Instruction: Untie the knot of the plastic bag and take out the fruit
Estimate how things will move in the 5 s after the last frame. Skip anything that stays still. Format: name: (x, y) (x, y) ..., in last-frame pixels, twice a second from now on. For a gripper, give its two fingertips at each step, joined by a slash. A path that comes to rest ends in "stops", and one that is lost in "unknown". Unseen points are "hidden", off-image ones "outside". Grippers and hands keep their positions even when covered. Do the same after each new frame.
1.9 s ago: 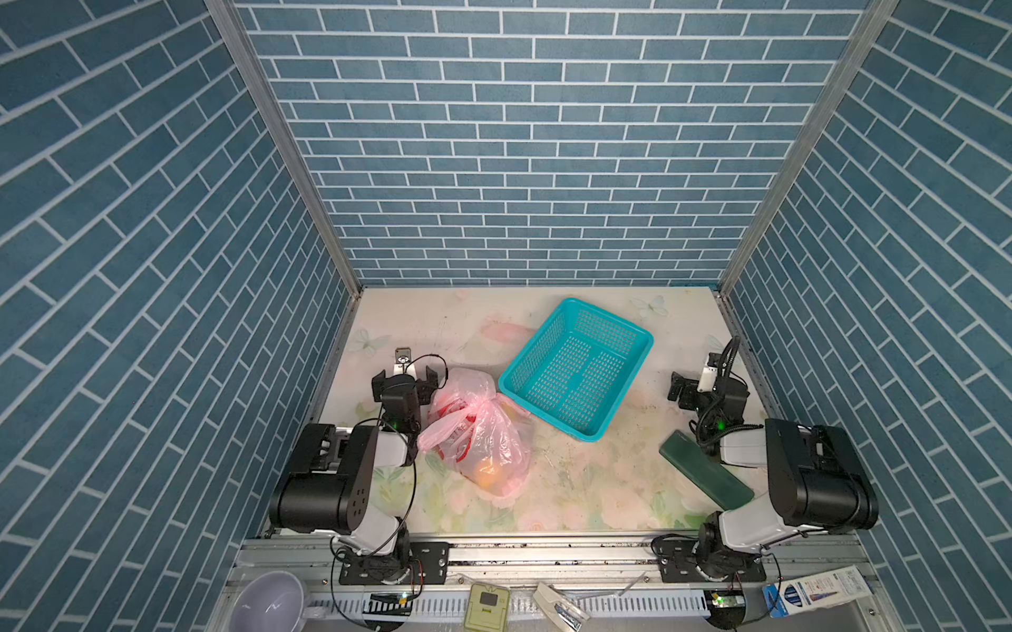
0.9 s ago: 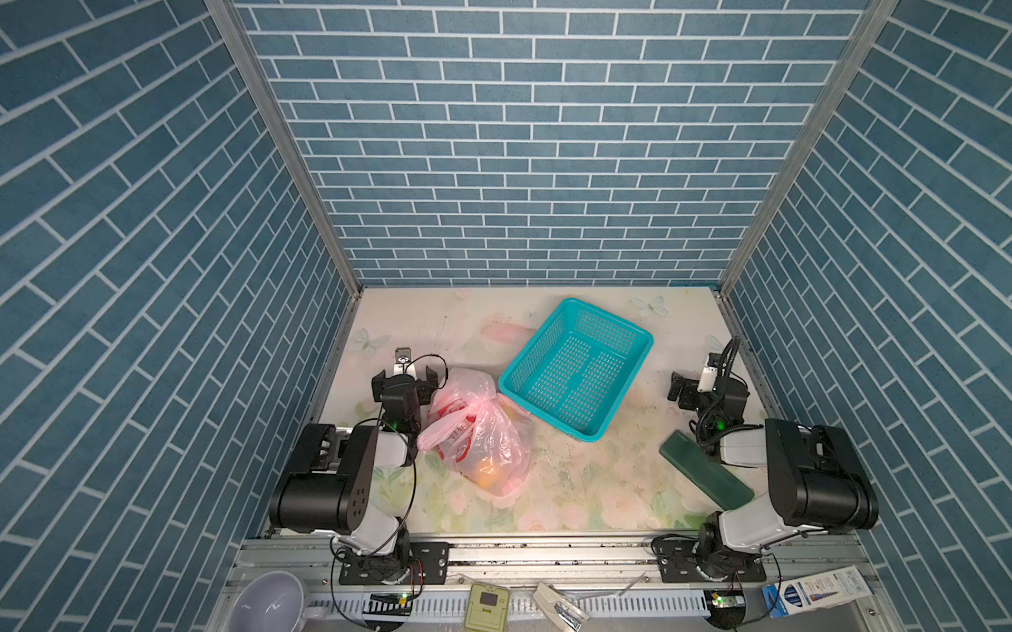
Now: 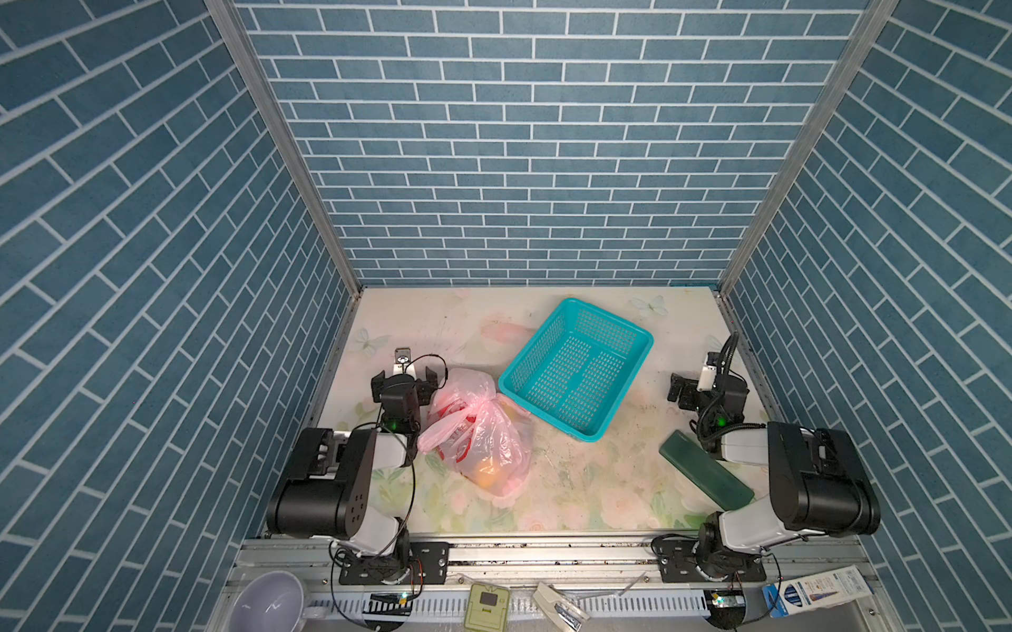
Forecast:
teal plastic basket: (576, 367) (576, 367) (576, 367) (581, 363) (596, 354) (611, 345) (612, 344) (615, 347) (646, 342) (680, 334) (695, 329)
robot's left gripper: (386, 372)/(426, 369) (371, 339)/(416, 335) (386, 337)/(429, 333) (390, 337)/(434, 332) (390, 338)/(434, 334) (390, 339)/(434, 336) (405, 343)/(447, 341) (414, 345)/(454, 344) stops
robot's right gripper: (672, 375)/(709, 381) (641, 343)/(676, 347) (614, 383)/(639, 388) (620, 373)/(624, 374) (638, 350)/(643, 351) (643, 325)/(669, 326) (568, 321)/(595, 319) (556, 341)/(576, 339) (587, 349)/(592, 348) (633, 337)/(637, 336) (632, 333)/(649, 330)

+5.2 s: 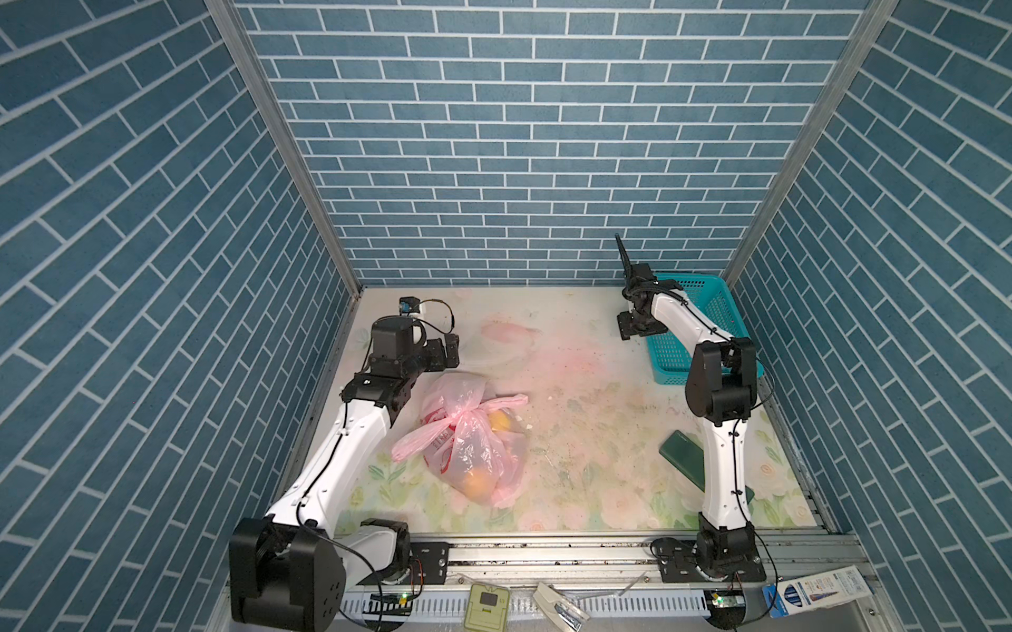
pink plastic bag of fruit: (470, 438) (470, 438) (472, 438) (503, 431) (563, 436) (563, 436) (563, 435) stops
robot's left gripper: (418, 341)/(458, 338) (433, 392)/(471, 391) (451, 396)/(470, 395) (524, 378)/(525, 378) (596, 416)/(600, 418) (566, 386)/(596, 406) (544, 412)/(571, 432) (552, 414)/(571, 427) (560, 423)/(561, 424) (559, 416)/(560, 417) (548, 415)/(549, 416)
robot's right gripper: (626, 334)/(650, 329) (610, 312)/(642, 305) (617, 332)/(649, 326) (628, 347)/(660, 341) (646, 356)/(680, 354) (630, 376)/(664, 374) (596, 398)/(623, 389) (592, 401)/(617, 389) (588, 403)/(611, 390) (577, 406)/(592, 395) (585, 401)/(585, 401)

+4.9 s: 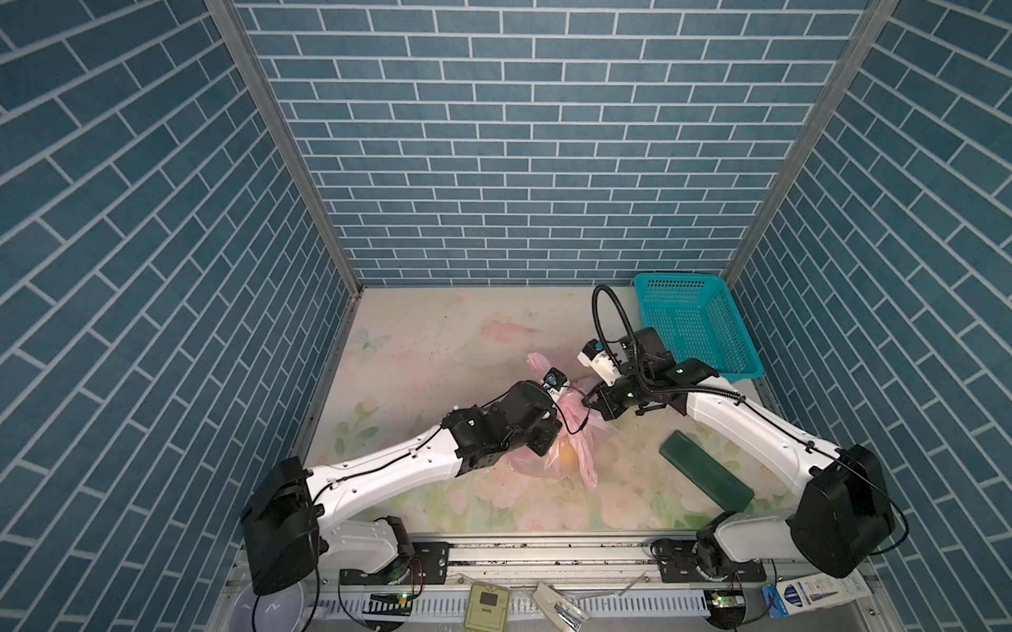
robot's left gripper: (553, 417)/(554, 418) (524, 413)/(525, 414) (481, 415)/(482, 415) (484, 409)/(485, 409) (492, 383)/(493, 384) (493, 382)/(494, 382) (489, 381)/(493, 383) (466, 362)/(511, 378) (500, 377)/(540, 394) (454, 411)/(496, 424) (461, 393)/(504, 411)
robot's right gripper: (583, 403)/(583, 403) (606, 386)/(607, 386) (647, 389)/(647, 389) (644, 396)/(650, 398) (613, 373)/(639, 368) (560, 402)/(578, 388) (561, 396)/(561, 395) (564, 376)/(564, 376) (565, 371)/(565, 371) (573, 364)/(573, 364) (571, 365)/(571, 365)

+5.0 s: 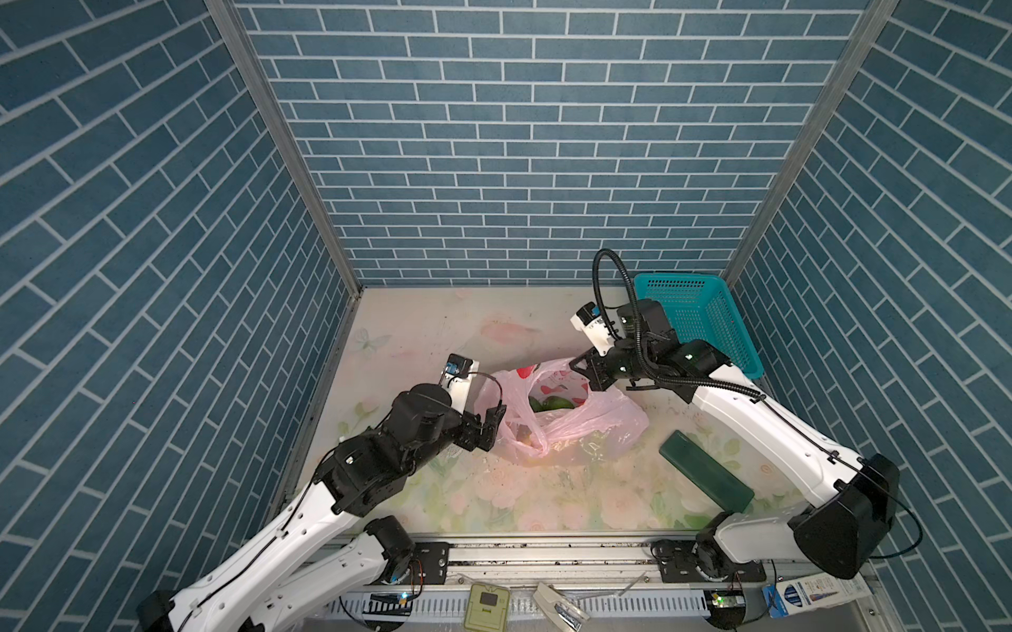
pink plastic bag of fruit: (561, 414) (564, 413) (563, 412) (560, 410) (558, 408) (544, 393) (541, 393) (542, 395) (545, 397) stops
robot's left gripper: (463, 390)/(506, 408) (494, 372)/(534, 391) (477, 370)/(514, 381) (501, 363)/(515, 368) (495, 366)/(496, 366) (491, 385)/(492, 385) (495, 389)/(496, 389) (493, 385)/(494, 385) (493, 388)/(494, 388) (499, 381)/(500, 381) (500, 377)/(501, 377)
robot's right gripper: (570, 366)/(571, 365) (570, 366)/(570, 366) (568, 367)/(568, 367) (567, 367)/(567, 367) (569, 353)/(570, 353) (543, 325)/(544, 324) (544, 338)/(559, 329) (523, 371)/(538, 367) (576, 370)/(603, 360) (547, 375)/(572, 365) (535, 431)/(556, 416)

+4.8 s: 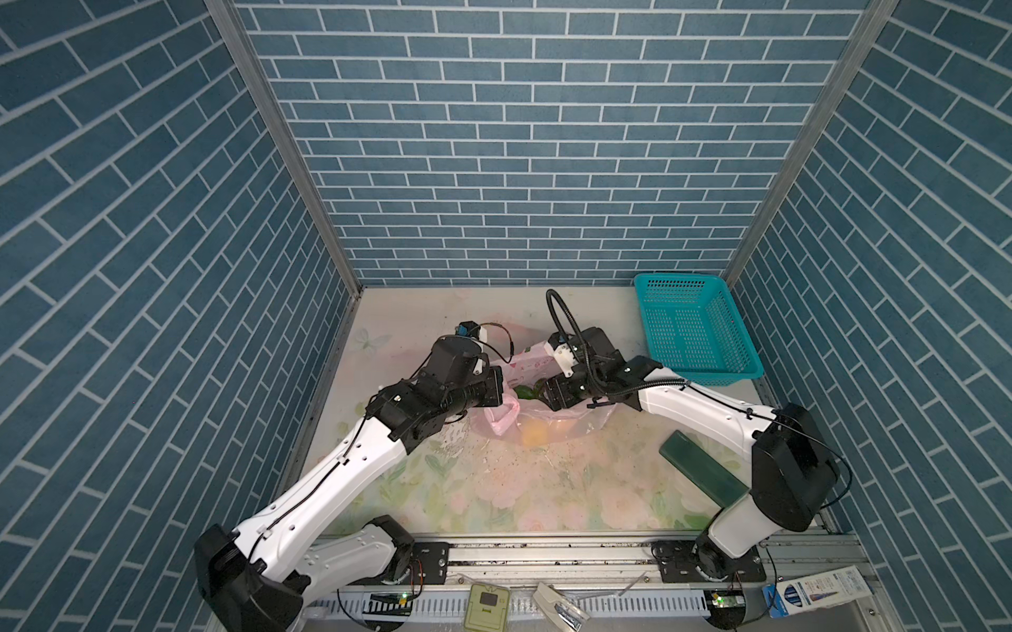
robot's left gripper: (501, 378)/(502, 378) (494, 376)/(505, 375) (484, 392)/(512, 388) (498, 391)/(499, 391) (505, 396)/(506, 396) (497, 393)/(499, 393) (478, 389)/(518, 388) (485, 380)/(507, 378) (491, 376)/(492, 376) (508, 391)/(510, 391) (508, 401)/(509, 401)
robot's right gripper: (536, 396)/(559, 385) (540, 455)/(560, 437) (540, 454)/(560, 435) (536, 441)/(558, 423) (526, 374)/(555, 367) (561, 335)/(594, 330) (562, 343)/(595, 337) (562, 344)/(595, 338) (572, 353)/(606, 348) (567, 385)/(599, 377) (548, 411)/(579, 399)

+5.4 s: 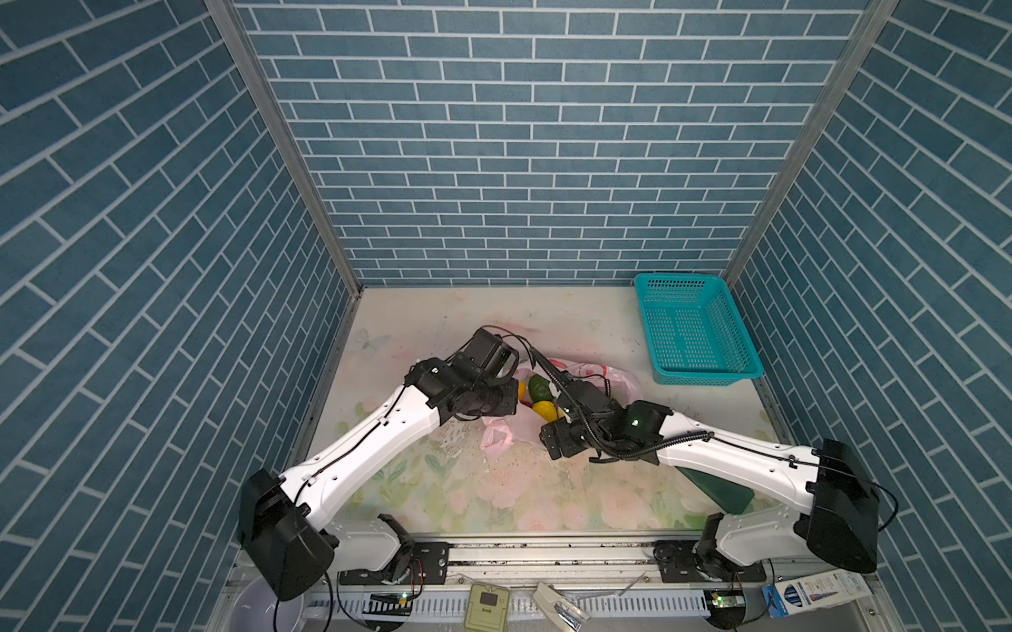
pink plastic bag of fruit: (558, 406) (561, 403) (563, 399) (568, 402) (574, 408) (578, 415) (572, 414) (567, 411) (574, 412) stops
robot's left gripper: (509, 402)/(510, 402) (509, 415)/(510, 415) (515, 411)/(516, 411) (525, 405)/(526, 406) (530, 411)/(531, 412) (527, 405)/(528, 405) (529, 408)/(530, 408) (526, 424)/(527, 424) (525, 420)/(527, 420) (526, 429)/(527, 429) (530, 427)/(532, 427)
robot's right gripper: (542, 436)/(575, 422) (540, 366)/(575, 365) (576, 346)/(612, 346) (608, 402)/(646, 404) (563, 415)/(600, 409) (559, 463)/(594, 452) (551, 435)/(586, 430) (543, 400)/(577, 400) (534, 451)/(567, 444) (552, 427)/(586, 428) (608, 416)/(647, 424)

